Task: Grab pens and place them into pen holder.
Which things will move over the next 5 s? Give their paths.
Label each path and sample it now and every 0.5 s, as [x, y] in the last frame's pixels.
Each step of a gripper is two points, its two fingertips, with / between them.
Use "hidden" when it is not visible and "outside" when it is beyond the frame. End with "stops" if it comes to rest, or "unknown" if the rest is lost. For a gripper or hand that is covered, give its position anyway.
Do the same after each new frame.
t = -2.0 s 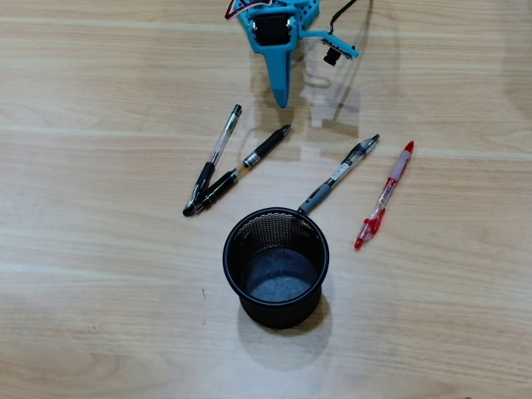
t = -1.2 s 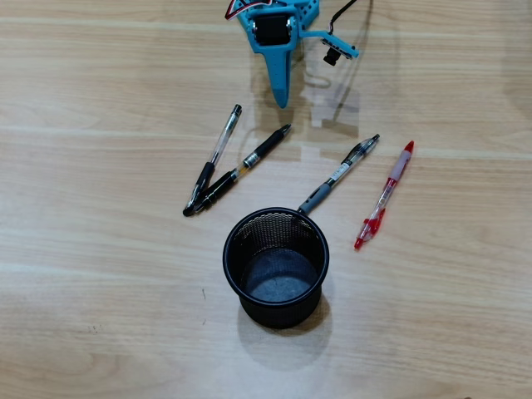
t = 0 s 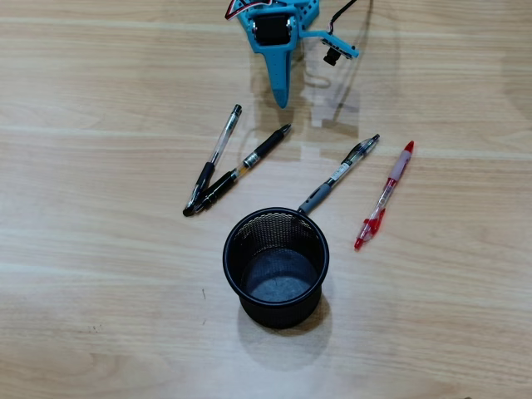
clear pen with black cap: [213, 160] [213, 160] [213, 160] [213, 160] [213, 160] [212, 159] [210, 157] [208, 155] [233, 173] [258, 191] [267, 219]
black retractable pen: [244, 168] [244, 168] [244, 168] [244, 168] [244, 168] [260, 169] [287, 171] [313, 174] stops
pen with grey grip: [338, 174] [338, 174] [338, 174] [338, 174] [338, 174] [341, 175] [345, 178] [349, 180] stops
blue robot gripper: [282, 107]/[283, 106] [261, 107]/[264, 106] [258, 103]/[263, 105] [215, 103]/[236, 105] [193, 124]/[227, 128] [194, 139]/[227, 145] [200, 143]/[222, 148] [205, 146]/[218, 151] [227, 171]/[242, 174] [248, 196]/[267, 196] [259, 196]/[278, 196]

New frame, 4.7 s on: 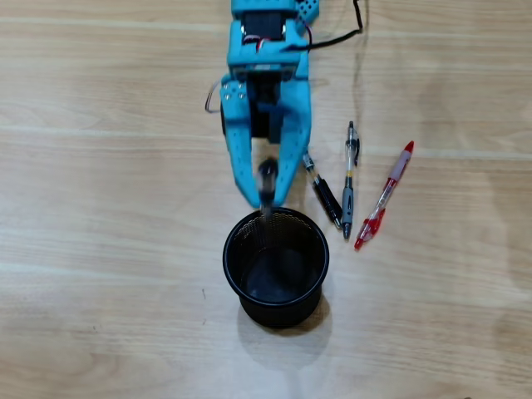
clear pen with black cap: [268, 198] [267, 232] [266, 267] [266, 281] stops
black retractable pen: [313, 174] [313, 174] [313, 174] [313, 174] [313, 174] [313, 174] [314, 173] [318, 172] [314, 167] [292, 148] [287, 149]
blue robot gripper: [257, 206]/[277, 205] [261, 189]/[278, 189] [264, 172]/[280, 173] [281, 144]/[293, 145] [297, 123]/[311, 120] [280, 154]/[315, 140] [284, 156]/[317, 147] [296, 155]/[318, 148] [299, 151]/[312, 146] [274, 141]/[291, 136] [267, 157]/[290, 152]

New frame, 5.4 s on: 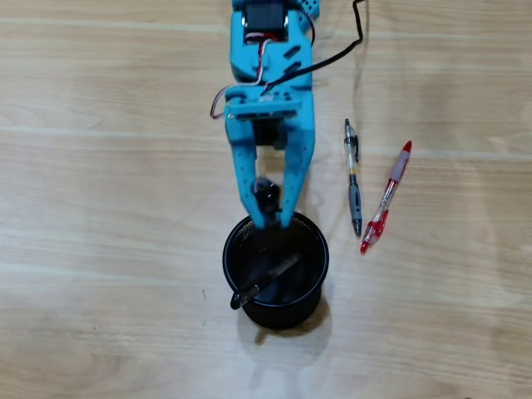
clear pen with black cap: [266, 281] [260, 270] [252, 254] stops
black retractable pen: [269, 209] [271, 258] [274, 279] [262, 269] stops
pen with grey grip: [352, 177] [352, 177] [352, 177] [352, 177] [352, 177] [352, 177] [352, 177] [352, 177] [351, 176] [350, 156] [346, 139]
red pen: [387, 197] [387, 197] [387, 197] [387, 197] [387, 197] [387, 197] [387, 197] [392, 198] [401, 199] stops
blue robot gripper: [261, 227]/[284, 226] [251, 252]/[278, 250] [270, 215]/[295, 215] [335, 135]/[344, 136] [371, 112]/[380, 111] [359, 140]/[387, 136] [337, 171]/[376, 166] [334, 178]/[365, 174] [341, 176]/[359, 173] [343, 159]/[358, 157] [338, 150]/[357, 147]

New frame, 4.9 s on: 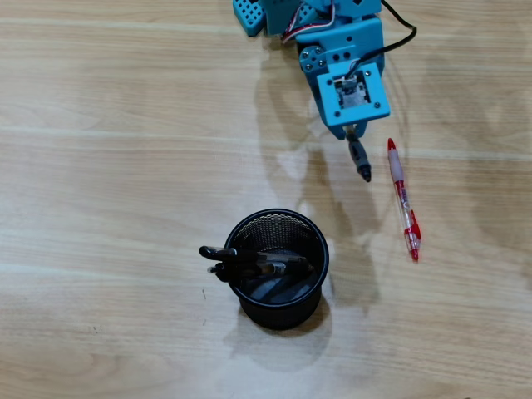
pen with grey grip: [349, 130] [336, 176] [284, 259] [287, 263] [289, 254] [296, 245] stops
red pen: [404, 199] [404, 199] [404, 199] [404, 199] [404, 199] [404, 199] [404, 199] [404, 199] [404, 199] [419, 195] [400, 152]
blue robot gripper: [342, 139]/[360, 136] [325, 196]/[344, 190] [274, 269]/[295, 268] [277, 278]/[305, 275] [306, 234]/[337, 230] [377, 122]/[389, 121] [393, 131]/[417, 125] [395, 169]/[436, 157] [386, 198]/[429, 188] [408, 194]/[430, 188] [391, 150]/[405, 146]

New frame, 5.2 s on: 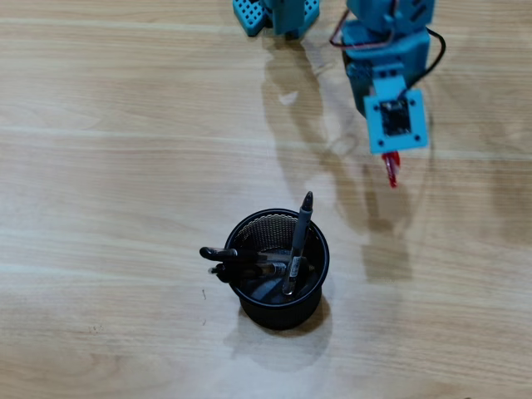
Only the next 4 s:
red pen: [383, 125] [343, 94] [335, 93] [306, 184] [283, 259] [285, 272] [286, 280] stops
blue robot gripper: [373, 121]/[387, 119] [332, 101]/[351, 100] [317, 114]/[343, 112] [292, 197]/[315, 195] [272, 252]/[292, 251] [276, 194]/[287, 195] [278, 141]/[284, 142] [277, 112]/[280, 111] [274, 109]/[276, 107]

